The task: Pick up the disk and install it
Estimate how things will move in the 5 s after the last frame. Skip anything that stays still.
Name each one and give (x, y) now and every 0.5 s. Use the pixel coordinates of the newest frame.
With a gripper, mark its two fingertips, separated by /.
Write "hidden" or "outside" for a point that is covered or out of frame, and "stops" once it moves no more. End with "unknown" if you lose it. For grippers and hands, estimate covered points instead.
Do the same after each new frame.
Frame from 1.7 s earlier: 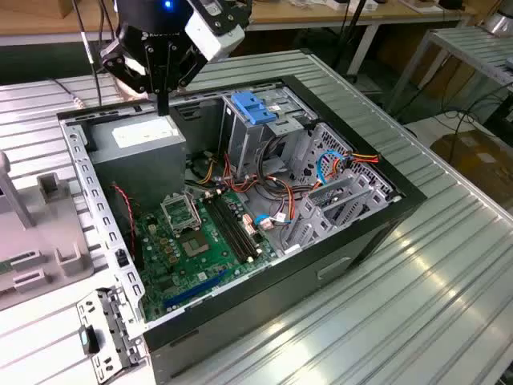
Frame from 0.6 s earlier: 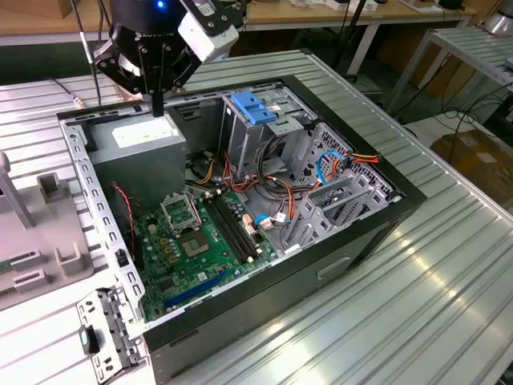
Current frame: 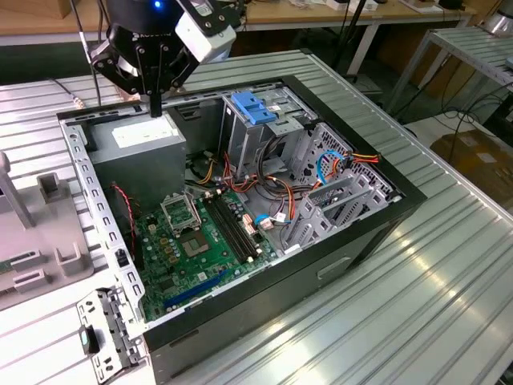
gripper: (156, 116)/(155, 116) (154, 116)/(153, 116) (152, 117)/(152, 117) (150, 117)/(150, 117) (149, 117)/(148, 117) (147, 118)/(147, 118) (146, 118)/(145, 118) (144, 118)/(143, 118) (142, 119)/(142, 119) stops

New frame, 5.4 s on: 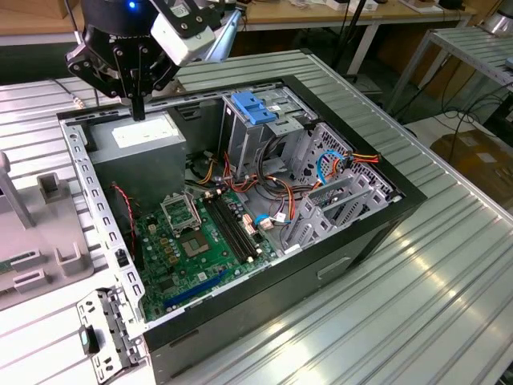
gripper: (139, 119)/(138, 120) (137, 120)/(137, 120) (136, 120)/(135, 120) (134, 120)/(134, 121) (131, 121)/(131, 121) (129, 121)/(129, 121) (127, 122)/(127, 122) (124, 123)/(123, 123) (120, 123)/(120, 123) (118, 124)/(117, 124) (115, 124)/(114, 125)

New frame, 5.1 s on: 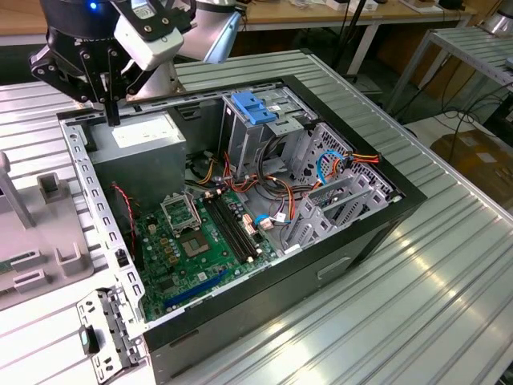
gripper: (114, 125)/(114, 125) (111, 125)/(111, 125) (108, 126)/(107, 126) (106, 126)/(105, 127) (103, 127)/(102, 127) (100, 128)/(100, 128) (97, 128)/(96, 128) (94, 129)/(94, 129) (92, 129)/(91, 129) (88, 130)/(88, 130) (86, 131)/(86, 131)

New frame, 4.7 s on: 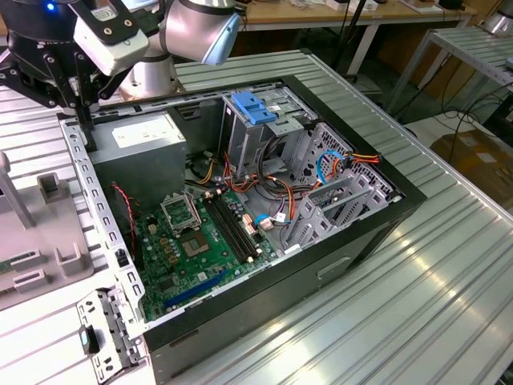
gripper: (88, 130)/(87, 130) (84, 131)/(84, 131) (80, 132)/(79, 132) (75, 133)/(75, 133) (72, 134)/(71, 134) (67, 135)/(67, 135) (63, 136)/(63, 136) (60, 136)/(59, 136) (56, 137)/(55, 137) (52, 138)/(52, 138) (49, 139)/(48, 139)

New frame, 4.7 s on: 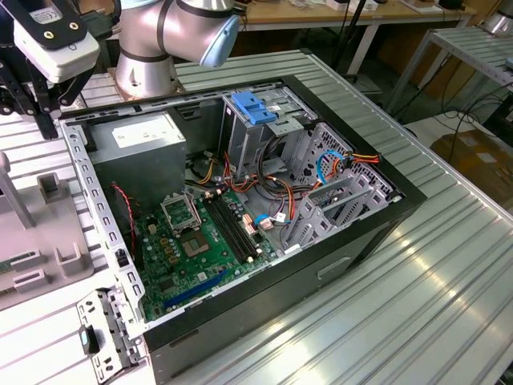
gripper: (51, 138)/(50, 138) (47, 139)/(46, 139) (42, 140)/(41, 140) (36, 141)/(36, 141) (32, 142)/(31, 142) (23, 144)/(23, 144) (17, 146)/(17, 146) (16, 151)/(16, 151) (17, 153)/(16, 154) stops

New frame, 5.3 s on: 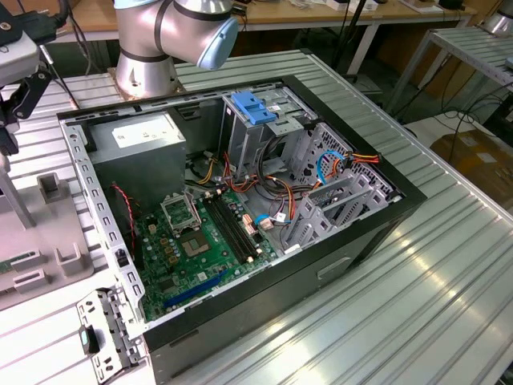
gripper: (11, 155)/(11, 155) (11, 155)/(10, 155) (4, 157)/(3, 157) outside outside outside outside outside outside outside outside

